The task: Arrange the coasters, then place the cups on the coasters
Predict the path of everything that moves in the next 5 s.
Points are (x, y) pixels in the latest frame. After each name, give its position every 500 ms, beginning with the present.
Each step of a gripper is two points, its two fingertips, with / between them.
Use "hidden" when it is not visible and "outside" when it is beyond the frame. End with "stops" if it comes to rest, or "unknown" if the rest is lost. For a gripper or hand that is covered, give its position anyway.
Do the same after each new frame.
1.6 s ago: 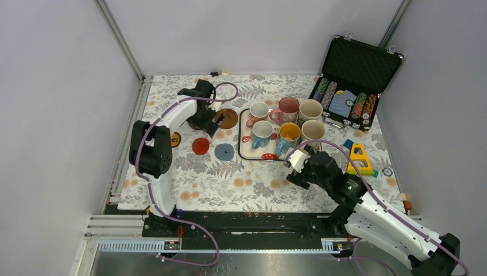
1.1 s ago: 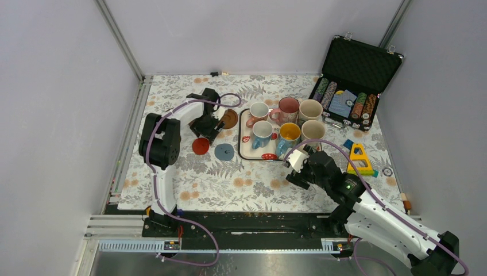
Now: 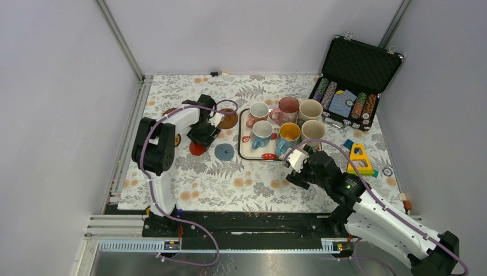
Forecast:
robot's left gripper: (196, 143)/(207, 150) (197, 133)/(212, 141) (198, 139)/(211, 146) (196, 142)/(209, 149) (194, 143)/(208, 151) (197, 141)/(212, 148) (197, 142)/(212, 149) (194, 142)/(209, 147) (189, 138)/(207, 144) (168, 127)/(188, 131) (166, 130)/(185, 134)

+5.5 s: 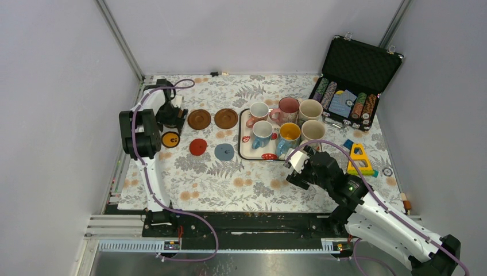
robot's left gripper: (163, 131)/(180, 134) (161, 138)/(176, 141) (159, 141)/(176, 144) (156, 137)/(175, 138) (185, 139)/(202, 151) (252, 129)/(263, 146) (254, 141)/(263, 154) (241, 134)/(252, 146) (250, 136)/(260, 148) (255, 136)/(261, 144) (257, 140)/(258, 141)
robot's right gripper: (296, 174)/(307, 155) (295, 175)/(306, 155) (295, 174)/(307, 155) (298, 171)/(311, 151) (296, 143)/(313, 126) (313, 149)/(334, 135) (310, 151)/(330, 137) (307, 152)/(326, 138) (303, 155)/(321, 140) stops

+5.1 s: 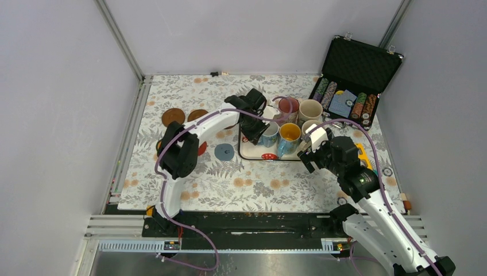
light blue mug with white inside: (268, 134) (235, 117) (196, 124) (167, 131) (164, 136) (162, 139) stops
robot's left gripper: (255, 141)/(256, 143) (223, 126)/(225, 128) (170, 140)/(173, 141) (160, 149)/(163, 150) (159, 152)/(161, 152) (155, 152)/(158, 153) (155, 153)/(158, 154) (149, 152)/(163, 153) (138, 147)/(161, 149) (139, 153)/(164, 154) (139, 153)/(164, 154)
robot's right gripper: (303, 156)/(319, 141) (303, 156)/(319, 141) (302, 157)/(319, 142) (302, 158)/(319, 142) (302, 158)/(319, 143) (302, 158)/(319, 143) (302, 158)/(319, 142) (302, 158)/(319, 143) (298, 161)/(315, 145) (281, 158)/(297, 144) (273, 156)/(292, 146)

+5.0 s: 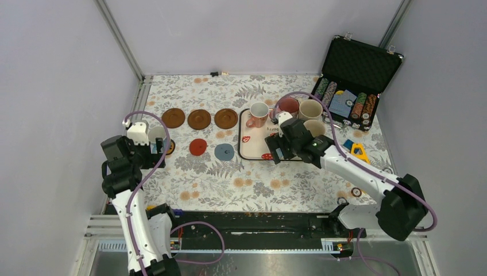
blue mug with yellow inside: (288, 138) (288, 134) hidden hidden (282, 139) (262, 125) (241, 111) (226, 121) (199, 117) (213, 138) (223, 147)
robot's right gripper: (273, 155)/(292, 145) (275, 148)/(292, 141) (282, 144)/(286, 143) (280, 154)/(284, 153) (275, 152)/(287, 146) (276, 152)/(280, 150) (252, 117)/(256, 114) (232, 122)/(235, 119) (203, 117)/(206, 113) (219, 140)/(222, 137) (238, 151)/(241, 147)

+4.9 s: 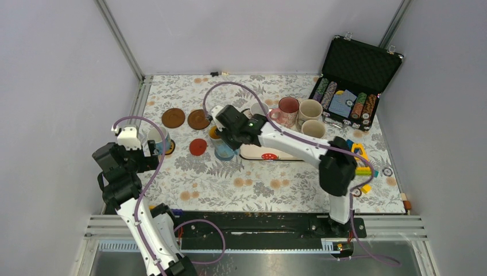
blue-grey coaster: (224, 152) (224, 152) (224, 152) hidden hidden hidden hidden (223, 140) (223, 140) (223, 140) hidden
blue mug with yellow inside: (221, 142) (227, 161) (229, 170) (225, 163) (222, 157) (222, 153) stops
robot's right gripper: (229, 145)/(232, 141) (249, 175)/(251, 171) (239, 176)/(243, 169) (238, 171)/(242, 165) (235, 161)/(239, 156) (239, 159)/(244, 154) (233, 171)/(243, 160) (236, 180)/(246, 163) (238, 185)/(246, 165) (233, 193)/(240, 174) (232, 184)/(237, 163)

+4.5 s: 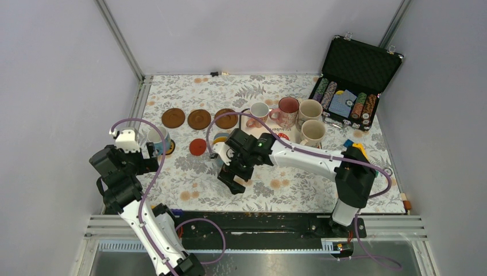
blue mug with yellow inside: (221, 152) (221, 152) (221, 152) hidden (215, 159) (215, 159) (215, 159) (215, 159) (215, 159) (215, 155) (206, 135)
robot's left gripper: (130, 157)/(156, 155) (130, 157)/(156, 155) (131, 157)/(157, 155) (131, 156)/(157, 155) (153, 153)/(176, 162) (189, 153)/(205, 168) (201, 156)/(215, 170) (206, 158)/(217, 169) (201, 155)/(216, 169) (196, 157)/(209, 168) (202, 163)/(205, 165)
robot's right gripper: (233, 193)/(239, 174) (232, 184)/(237, 163) (235, 173)/(242, 155) (209, 192)/(212, 173) (264, 170)/(271, 148) (285, 175)/(295, 155) (284, 172)/(295, 153) stops

